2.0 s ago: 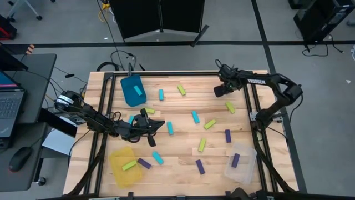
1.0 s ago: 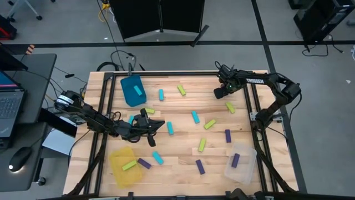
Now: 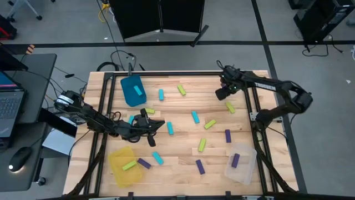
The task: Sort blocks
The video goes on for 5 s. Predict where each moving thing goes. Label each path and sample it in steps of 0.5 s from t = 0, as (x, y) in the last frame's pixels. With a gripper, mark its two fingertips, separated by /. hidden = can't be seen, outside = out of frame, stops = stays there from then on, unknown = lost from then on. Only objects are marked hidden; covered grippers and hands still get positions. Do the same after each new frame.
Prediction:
purple block: hidden (228, 93) (232, 106) (236, 128) (240, 146) (241, 156) (242, 164) stops
robot's left gripper: (165, 122)/(165, 122) (164, 120)/(165, 120) (164, 119)/(164, 120) (164, 119)/(164, 120) (164, 119)/(164, 120) (164, 119)/(164, 120) (165, 121)/(165, 121) (171, 118)/(174, 122) (174, 123)/(180, 127) (165, 124)/(172, 127) (166, 127)/(174, 129)
robot's right gripper: (225, 93)/(228, 91) (228, 97)/(231, 94) (234, 112)/(235, 108) (240, 133)/(239, 129) (248, 150)/(246, 148) (247, 158)/(245, 155) (247, 160)/(243, 154) (233, 145)/(229, 137) (226, 129)/(223, 119) (224, 126)/(222, 116) (221, 127)/(219, 117)

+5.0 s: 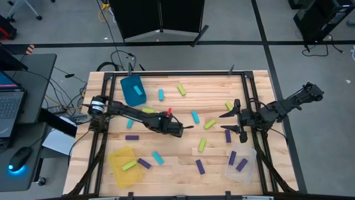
robot's left gripper: (166, 127)/(174, 129) (166, 127)/(173, 129) (168, 126)/(171, 127) (165, 109)/(168, 110) (141, 91)/(145, 93) (135, 87)/(141, 90) (135, 84)/(144, 88) (147, 89)/(155, 96) (148, 99)/(155, 107) (148, 102)/(155, 110) (148, 105)/(155, 113)
robot's right gripper: (221, 127)/(219, 117) (221, 127)/(219, 118) (221, 127)/(219, 118) (221, 127)/(219, 117) (220, 126)/(219, 117) (220, 126)/(219, 116) (213, 119)/(214, 111) (202, 127)/(202, 119) (204, 140)/(200, 133) (206, 148)/(200, 141) (206, 148)/(201, 144)

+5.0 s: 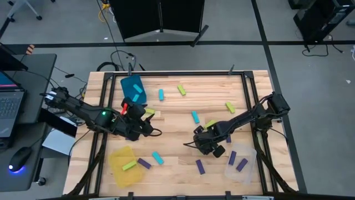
lime green block: hidden hidden (172, 146) (139, 159) (129, 165) (130, 176) stops
robot's left gripper: (148, 105)/(155, 113) (147, 103)/(154, 112) (149, 98)/(155, 107) (139, 85)/(146, 96) (131, 81)/(137, 92) (131, 81)/(137, 92) (135, 88)/(141, 99) (138, 92)/(143, 101) (160, 98)/(163, 105) (170, 110)/(171, 118) (166, 138)/(163, 146)
robot's right gripper: (206, 148)/(201, 144) (203, 146)/(200, 143) (172, 150)/(170, 146) (142, 160)/(140, 156) (126, 169)/(124, 165) (127, 173)/(123, 165) (126, 156)/(123, 149) (161, 125)/(161, 120) (195, 110)/(197, 106) (200, 108)/(202, 104) (200, 107)/(202, 102)

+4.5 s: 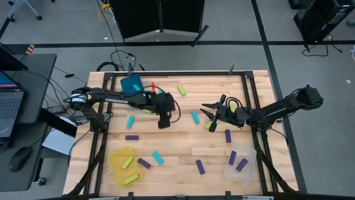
teal block: (158, 158) hidden hidden hidden hidden hidden hidden hidden hidden (130, 94) hidden
robot's left gripper: (170, 110)/(171, 118) (166, 138)/(163, 146) (162, 150)/(158, 158) (160, 154)/(157, 161) (160, 156)/(158, 160) (166, 151)/(165, 155) (168, 120)/(169, 124) (147, 91)/(150, 93) (135, 86)/(137, 88) (134, 84)/(140, 89) (144, 97)/(147, 103)

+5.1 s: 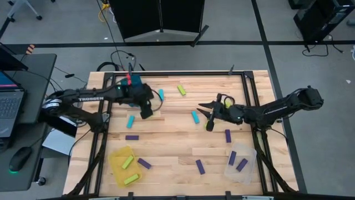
robot's left gripper: (148, 99)/(151, 106) (162, 105)/(164, 113) (157, 106)/(158, 114) (148, 103)/(149, 111) (146, 101)/(146, 110) (145, 101)/(145, 110) (145, 101)/(145, 109) (144, 101)/(145, 109) (147, 99)/(147, 108) (159, 105)/(159, 114) (156, 108)/(156, 116)
robot's right gripper: (197, 108)/(198, 104) (200, 129)/(200, 123) (192, 154)/(193, 148) (192, 157)/(196, 151) (195, 167)/(201, 162) (196, 170)/(204, 164) (199, 170)/(203, 167) (199, 165)/(202, 162) (212, 160)/(215, 157) (242, 166)/(245, 163) (235, 165)/(244, 158)

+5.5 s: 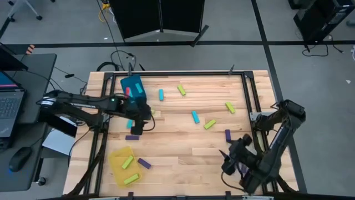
lime green block: (148, 111) hidden hidden hidden hidden (141, 123) (136, 134) (128, 152) (124, 154) stops
robot's left gripper: (149, 114)/(148, 122) (151, 108)/(150, 115) (151, 108)/(150, 115) (152, 110)/(151, 115) (153, 109)/(152, 112) (158, 112)/(156, 115) (136, 141)/(134, 145) (129, 158)/(127, 162) (129, 154)/(124, 165) (134, 146)/(129, 159) (133, 115)/(134, 128)
robot's right gripper: (220, 150)/(227, 141) (212, 147)/(218, 137) (212, 148)/(217, 138) (212, 148)/(217, 139) (212, 148)/(217, 138) (211, 146)/(216, 137) (208, 143)/(214, 134) (208, 143)/(214, 133) (207, 142)/(212, 133) (196, 126)/(203, 118) (193, 116)/(200, 110)

